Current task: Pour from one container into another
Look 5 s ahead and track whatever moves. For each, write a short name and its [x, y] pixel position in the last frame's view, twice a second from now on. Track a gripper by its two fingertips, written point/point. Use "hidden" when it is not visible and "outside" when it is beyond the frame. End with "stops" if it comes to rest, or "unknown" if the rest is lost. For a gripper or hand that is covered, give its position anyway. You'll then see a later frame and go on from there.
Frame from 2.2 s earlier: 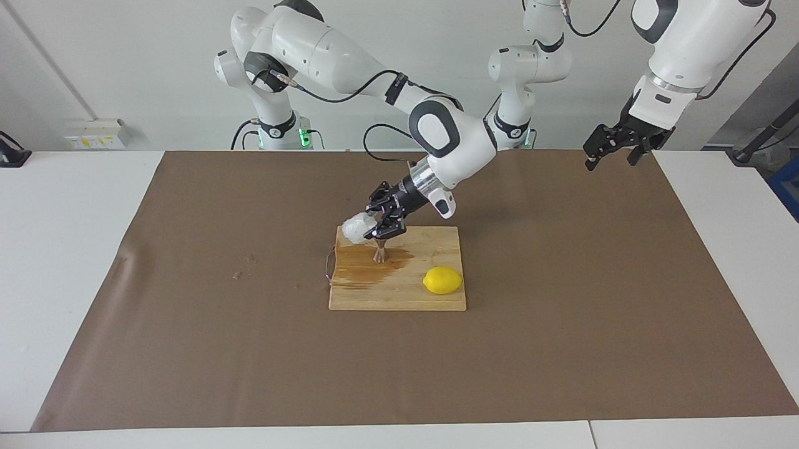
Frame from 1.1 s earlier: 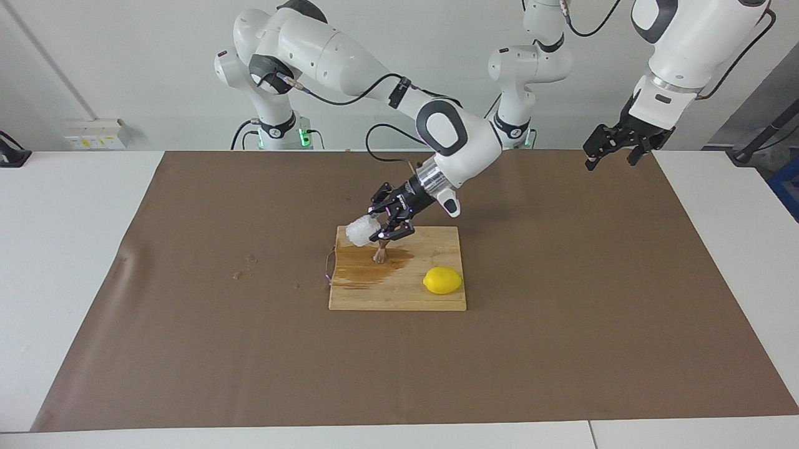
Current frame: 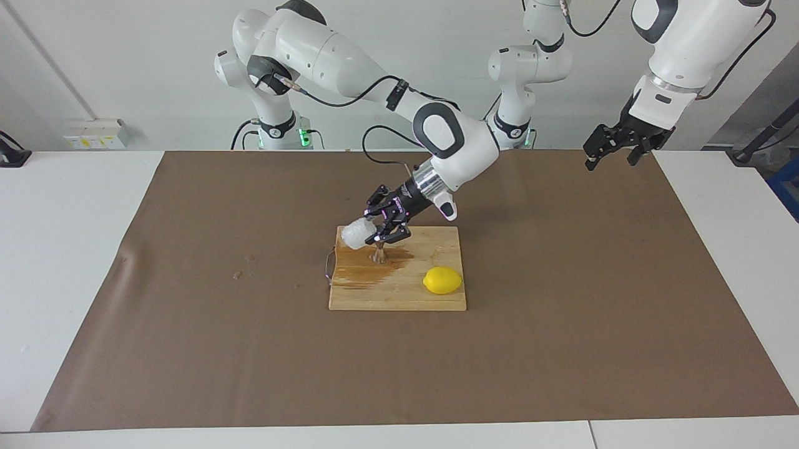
small white plastic cup: [360, 232] [343, 232] [324, 237] [298, 249] [263, 262] [236, 267] [233, 268] [239, 267] stops
robot's right gripper: [367, 243]/[361, 226] [355, 242]/[350, 224] [332, 246]/[333, 228] [294, 262]/[304, 244] [254, 275]/[270, 259] [221, 278]/[240, 264] [228, 278]/[246, 266] stops

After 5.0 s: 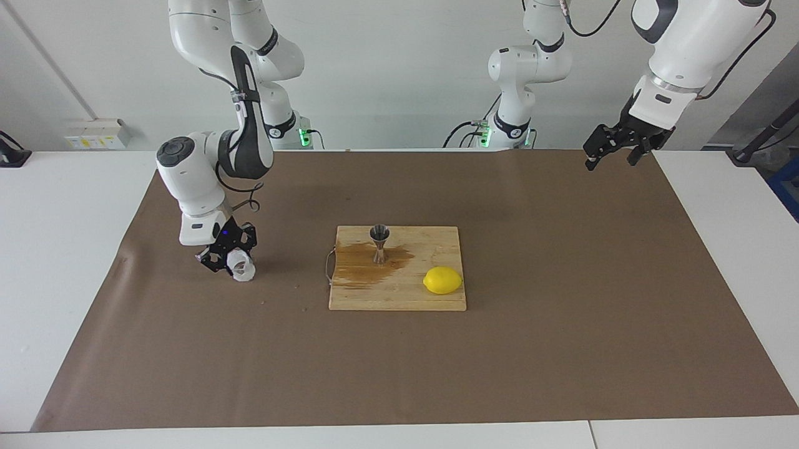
robot's right gripper: [232, 274]/[249, 262] [231, 274]/[249, 263] [225, 278]/[253, 260] [221, 274]/[254, 254] [206, 267]/[241, 247] [187, 238]/[228, 219] [173, 205]/[217, 193] [160, 177]/[206, 170] [175, 176]/[220, 170] [157, 171]/[203, 168] [153, 174]/[199, 171]

